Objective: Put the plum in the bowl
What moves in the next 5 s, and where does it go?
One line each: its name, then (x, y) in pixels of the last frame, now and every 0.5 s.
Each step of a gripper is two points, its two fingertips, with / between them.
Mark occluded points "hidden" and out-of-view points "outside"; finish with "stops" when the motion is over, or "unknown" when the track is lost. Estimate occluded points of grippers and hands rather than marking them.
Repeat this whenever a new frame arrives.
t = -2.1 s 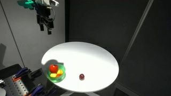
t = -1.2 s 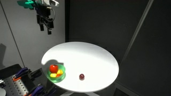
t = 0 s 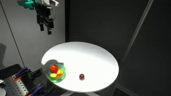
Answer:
gripper: (49, 35)/(42, 31) (49, 35)/(42, 31) (49, 35)/(42, 31) (52, 35)/(46, 32) (60, 37)/(54, 34) (69, 45)/(62, 41) (75, 52)/(68, 48) (78, 55)/(71, 51) (78, 55)/(71, 51) (80, 57)/(74, 52) (83, 61)/(77, 57)

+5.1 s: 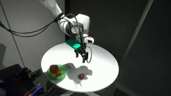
gripper: (83, 63)/(77, 58) (85, 66)/(79, 61) (85, 69)/(80, 64) (86, 69)/(80, 64) (85, 71)/(79, 66) (85, 74)/(79, 68) (86, 76)/(81, 70) (87, 78)/(81, 72) (85, 79)/(81, 74) (85, 78)/(82, 75) (86, 77)/(82, 73)

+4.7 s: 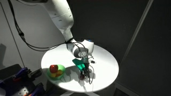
dark red plum: (83, 77) (83, 74) (81, 70) (78, 67) (72, 65) (66, 64) (62, 65) (59, 67) (59, 68) (60, 70) (61, 71)
gripper: (85, 78)/(82, 75) (86, 75)/(82, 72) (85, 71)/(82, 68) (81, 68)/(77, 65) (75, 65)/(70, 63) (69, 64)/(64, 63) (65, 66)/(60, 64) (62, 67)/(57, 65) (63, 67)/(56, 65) (63, 68)/(55, 65) (63, 68)/(55, 64)

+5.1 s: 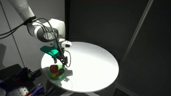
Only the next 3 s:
gripper: (63, 68)/(56, 64) (64, 63)/(58, 59) (65, 58)/(58, 54) (67, 54)/(60, 49) (65, 53)/(57, 49) stops

